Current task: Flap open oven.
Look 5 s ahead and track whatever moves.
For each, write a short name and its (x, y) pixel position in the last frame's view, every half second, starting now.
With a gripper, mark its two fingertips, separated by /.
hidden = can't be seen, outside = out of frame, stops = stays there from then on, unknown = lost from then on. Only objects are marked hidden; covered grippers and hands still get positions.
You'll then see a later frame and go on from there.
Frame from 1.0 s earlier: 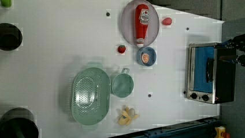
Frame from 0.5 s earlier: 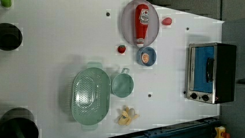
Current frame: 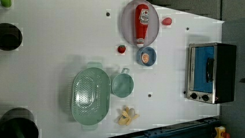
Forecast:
blue oven door with black handle: (203, 69) (203, 69) (203, 69) (203, 69) (203, 69) (202, 69) (202, 69) (202, 69) (201, 69) (197, 69) (191, 69)
robot gripper: (241, 80)/(240, 81) (226, 84)/(227, 88) (221, 77)/(221, 80) (219, 72)/(219, 75) (215, 72)/(215, 75) (212, 72)/(211, 75) (210, 71)/(210, 74) (209, 70)/(209, 73) (206, 69)/(206, 71) (194, 67)/(194, 70) (184, 67)/(184, 70)

